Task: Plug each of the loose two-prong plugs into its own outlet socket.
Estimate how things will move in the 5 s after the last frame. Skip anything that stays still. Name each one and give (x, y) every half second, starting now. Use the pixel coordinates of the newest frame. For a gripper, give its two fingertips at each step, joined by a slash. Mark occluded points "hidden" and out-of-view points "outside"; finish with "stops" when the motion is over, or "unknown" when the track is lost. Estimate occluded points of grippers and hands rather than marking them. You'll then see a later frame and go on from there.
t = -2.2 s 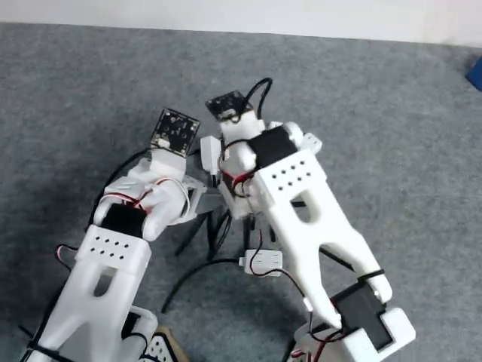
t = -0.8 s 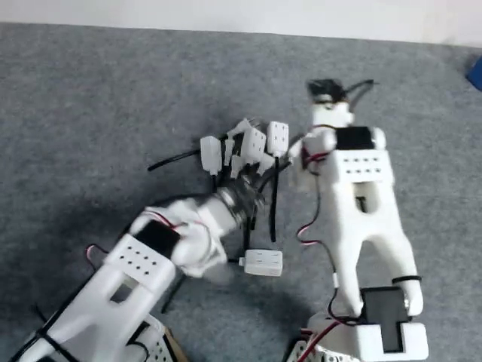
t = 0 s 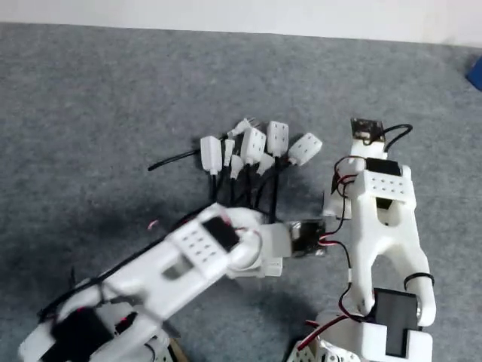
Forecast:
white outlet socket with black cord: (261, 262) (261, 262) (260, 245) (250, 240) (254, 207) (267, 217) (272, 221) (268, 217) (267, 234) (267, 241) (269, 245)
left gripper: (249, 250)/(249, 281) (249, 250)/(251, 281) (253, 233)/(253, 258) (244, 228)/(244, 253) (247, 198)/(249, 222) (257, 207)/(258, 231) (262, 210)/(263, 235) (259, 207)/(261, 231) (256, 219)/(259, 243) (256, 214)/(259, 241) (256, 223)/(260, 248)
right gripper: (352, 213)/(338, 211) (355, 213)/(341, 213) (359, 219)/(345, 218) (358, 219)/(343, 218) (350, 217)/(336, 217) (374, 212)/(360, 209) (389, 208)/(375, 203) stops

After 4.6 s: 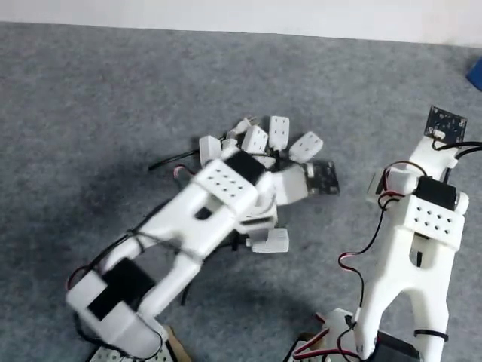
white two-prong plug with black cord: hidden hidden hidden hidden hidden (286, 235) (292, 233) (298, 231) (300, 231) (295, 235) (292, 238)
left gripper: (256, 212)/(259, 239) (256, 226)/(260, 250) (236, 204)/(247, 222) (215, 181)/(235, 195) (181, 195)/(202, 203) (153, 206)/(175, 210) stops
right gripper: (392, 205)/(379, 200) (389, 205)/(376, 200) (378, 203)/(365, 199) (368, 201)/(353, 198) (322, 220)/(309, 222) (287, 235)/(275, 241) (294, 233)/(281, 238) (300, 231)/(287, 236) (302, 231)/(290, 236) (300, 234)/(287, 239) (297, 238)/(285, 243)

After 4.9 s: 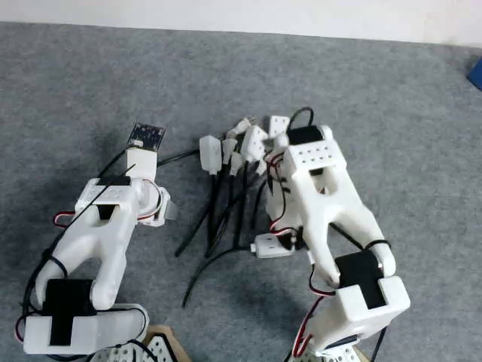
white outlet socket with black cord: (273, 244) (271, 244) (270, 244) (259, 232) (260, 233) (257, 236) (252, 238) stops
white two-prong plug with black cord: (292, 238) (291, 241) (291, 245) (283, 226) (276, 225) (269, 226) (265, 228) stops
right gripper: (297, 237)/(285, 242) (297, 241)/(284, 246) (296, 244)/(283, 250) (287, 224)/(274, 229) (280, 223)/(268, 228) (275, 223)/(262, 228) (272, 224)/(259, 229) (273, 224)/(258, 229) (273, 223)/(255, 229) (280, 206)/(259, 212) (298, 167)/(277, 172)

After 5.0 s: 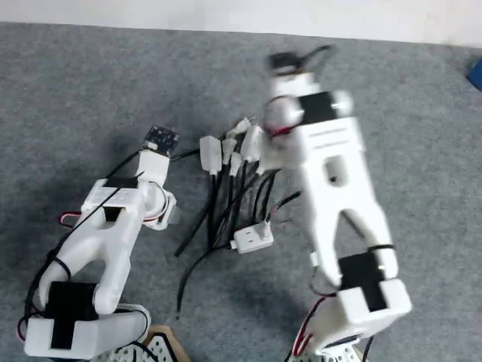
white two-prong plug with black cord: (265, 228) (265, 228) (265, 228) (272, 224) (276, 221) hidden hidden hidden hidden hidden hidden
left gripper: (158, 210)/(179, 216) (201, 213)/(217, 229) (234, 230)/(244, 253) (243, 232)/(251, 259) (247, 229)/(255, 257) outside outside outside outside outside outside
right gripper: (298, 167)/(277, 172) (404, 197)/(385, 192) (417, 237)/(399, 228) (387, 250)/(368, 244) (382, 253)/(362, 248) (377, 254)/(357, 249) (371, 255)/(351, 250) stops

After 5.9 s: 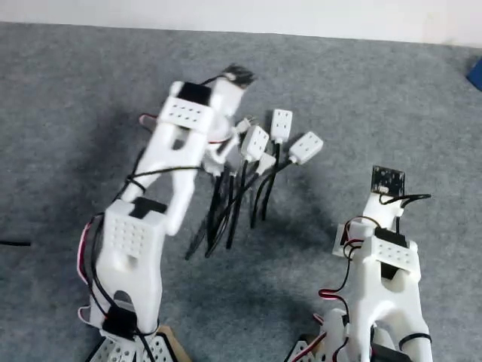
white outlet socket with black cord: (305, 149) (305, 149) (305, 149) (305, 149) (305, 149) (300, 151) (287, 189) (273, 232) (259, 278) (280, 265) (278, 267)
left gripper: (215, 155)/(236, 166) (237, 153)/(259, 166) (260, 151)/(281, 166) (282, 149)/(303, 167) (283, 149)/(301, 167) (286, 146)/(300, 164) (276, 180)/(284, 202) (261, 223)/(265, 246) (246, 267)/(245, 292) (265, 255)/(265, 280) (262, 254)/(260, 285)

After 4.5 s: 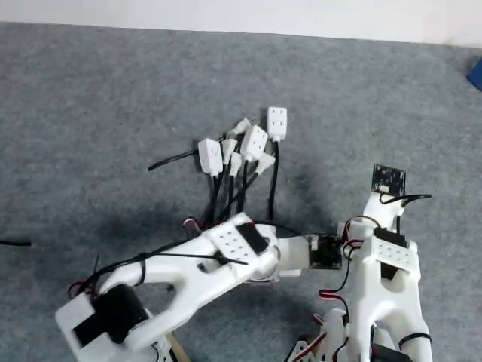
left gripper: (265, 255)/(265, 280) (262, 254)/(260, 285) (275, 235)/(278, 261) (216, 210)/(224, 224) (139, 184)/(151, 186) (140, 195)/(153, 196) stops
right gripper: (366, 255)/(346, 251) (367, 255)/(347, 251) (366, 256)/(345, 252) (350, 220)/(330, 219) (331, 176)/(310, 177) (267, 163)/(244, 164) (258, 167)/(236, 166) (276, 161)/(255, 157) (274, 165)/(258, 160) (297, 183)/(283, 179) (328, 204)/(314, 201)

